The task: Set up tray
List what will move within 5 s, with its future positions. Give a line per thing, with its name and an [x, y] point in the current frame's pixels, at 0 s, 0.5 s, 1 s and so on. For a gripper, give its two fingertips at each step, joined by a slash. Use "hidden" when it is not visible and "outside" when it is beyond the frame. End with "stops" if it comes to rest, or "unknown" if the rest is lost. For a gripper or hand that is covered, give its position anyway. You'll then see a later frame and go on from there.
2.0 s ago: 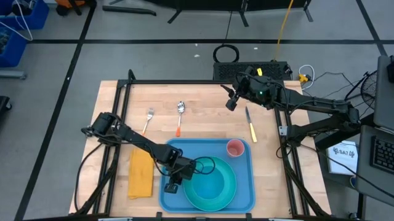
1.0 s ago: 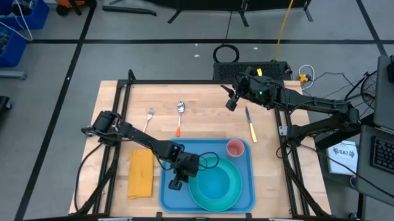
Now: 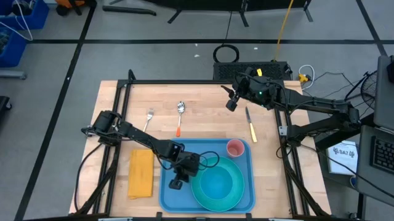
robot's left gripper: [189, 182]/[189, 182] [192, 183]/[192, 183] [190, 181]/[190, 181] [180, 153]/[180, 154] [167, 136]/[167, 136] [159, 140]/[158, 140] [153, 149]/[153, 149] [150, 162]/[150, 162] [152, 174]/[152, 174] [146, 171]/[146, 171] [145, 184]/[145, 185]
robot's right gripper: [222, 86]/[225, 80] [222, 86]/[225, 81] [223, 87]/[226, 82] [223, 87]/[225, 82] [225, 91]/[227, 85] [221, 101]/[222, 95] [220, 107]/[222, 102] [219, 111]/[219, 106] [216, 116]/[216, 111] stops

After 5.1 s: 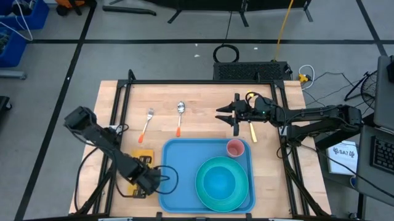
folded yellow napkin: [141, 174] [141, 174] [142, 177] [139, 171] [135, 164] [137, 165] [137, 165] [137, 165] [135, 164] [132, 162] [132, 162]
robot's left gripper: [148, 180]/[148, 180] [152, 189]/[152, 191] [150, 197]/[150, 198] [144, 187]/[144, 187] [146, 186]/[146, 186] [151, 185]/[151, 189] [149, 181]/[148, 191] [149, 176]/[149, 185] [149, 182]/[149, 191] [144, 178]/[144, 187] [141, 178]/[142, 186]

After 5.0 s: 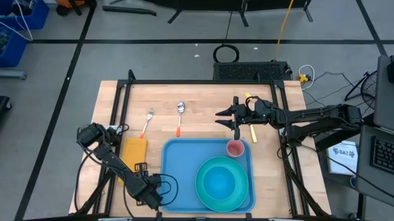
folded yellow napkin: [132, 162] [132, 162] [130, 161] [130, 161] [131, 161] [133, 162] [140, 164] [154, 164] [166, 166] [176, 171] [178, 175]
robot's left gripper: [142, 177]/[142, 186] [139, 178]/[140, 187] [136, 173]/[139, 182] [134, 173]/[136, 182] [131, 173]/[134, 181] [135, 180]/[135, 180] [140, 174]/[140, 174] [158, 166]/[158, 166] [170, 168]/[170, 168] [183, 175]/[183, 175] [176, 184]/[176, 185]

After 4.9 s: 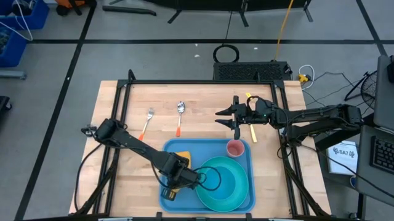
robot's left gripper: [177, 183]/[177, 183] [174, 187]/[174, 187] [178, 185]/[176, 189] [183, 181]/[181, 185] [185, 179]/[184, 183] [186, 152]/[185, 156] [174, 134]/[174, 138] [170, 127]/[170, 131] stops
robot's right gripper: [215, 120]/[215, 114] [215, 119]/[215, 113] [215, 119]/[215, 114] [215, 122]/[215, 116] [215, 123]/[215, 117] [220, 122]/[220, 115] [238, 101]/[241, 96] [250, 101]/[253, 98] [256, 118]/[259, 116] [252, 128]/[255, 125] [251, 132]/[256, 128]

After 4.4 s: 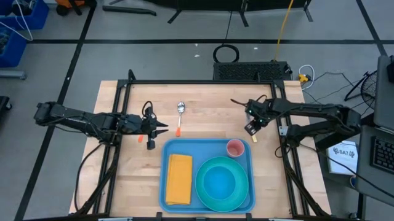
knife with cream handle: [251, 124] [250, 124] [250, 124] [245, 121] [233, 112] [220, 104] [208, 116] [196, 129] [184, 141] [194, 118] [202, 117]
robot's right gripper: [254, 127]/[256, 125] [250, 132]/[255, 128] [250, 134]/[254, 131] [252, 133]/[253, 132] [245, 119]/[246, 118] [227, 113]/[228, 112] [213, 134]/[214, 133] [203, 145]/[203, 144] [196, 147]/[197, 146] [202, 122]/[203, 120] [210, 120]/[211, 119]

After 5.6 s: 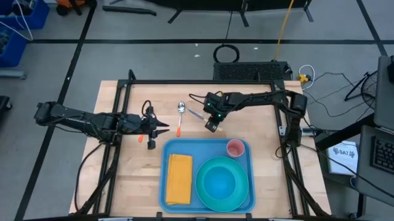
robot's left gripper: [170, 125]/[170, 129] [170, 126]/[170, 130] [170, 125]/[171, 129] [184, 124]/[185, 127] [180, 116]/[181, 118] [147, 122]/[149, 125] [135, 129]/[139, 132] [139, 124]/[147, 129] [147, 123]/[155, 126] [150, 126]/[156, 127] [148, 129]/[151, 130]
robot's right gripper: [210, 124]/[211, 124] [210, 127]/[211, 126] [203, 125]/[206, 119] [203, 104]/[205, 95] [211, 103]/[214, 94] [222, 96]/[226, 87] stops

